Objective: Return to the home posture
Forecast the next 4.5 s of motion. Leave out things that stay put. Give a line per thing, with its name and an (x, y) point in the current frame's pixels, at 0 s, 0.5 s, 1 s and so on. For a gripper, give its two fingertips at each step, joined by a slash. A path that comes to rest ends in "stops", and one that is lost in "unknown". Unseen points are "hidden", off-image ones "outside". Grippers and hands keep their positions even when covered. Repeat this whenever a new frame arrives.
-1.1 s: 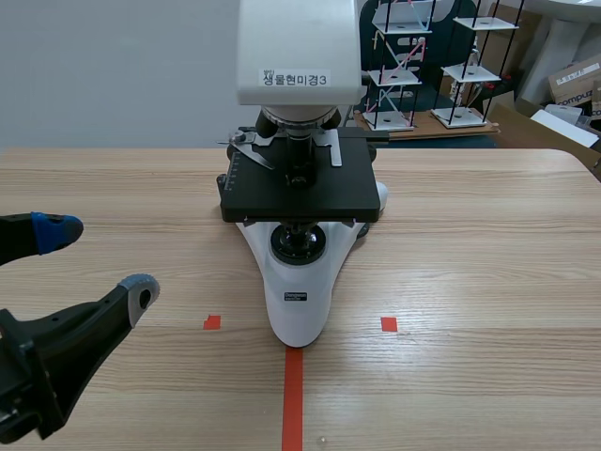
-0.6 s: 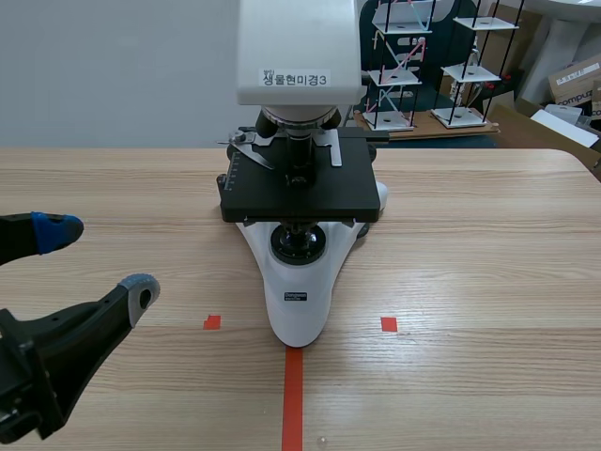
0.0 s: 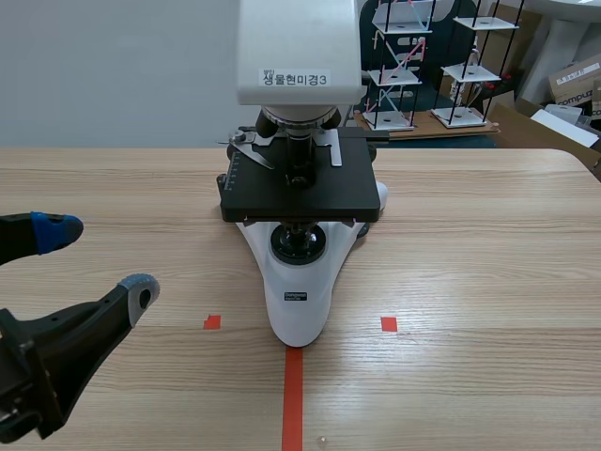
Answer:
right gripper: outside (450, 69)/(547, 34) (483, 236)/(576, 184) (492, 341)/(578, 259) (499, 298)/(589, 219) (494, 269)/(585, 193) stops

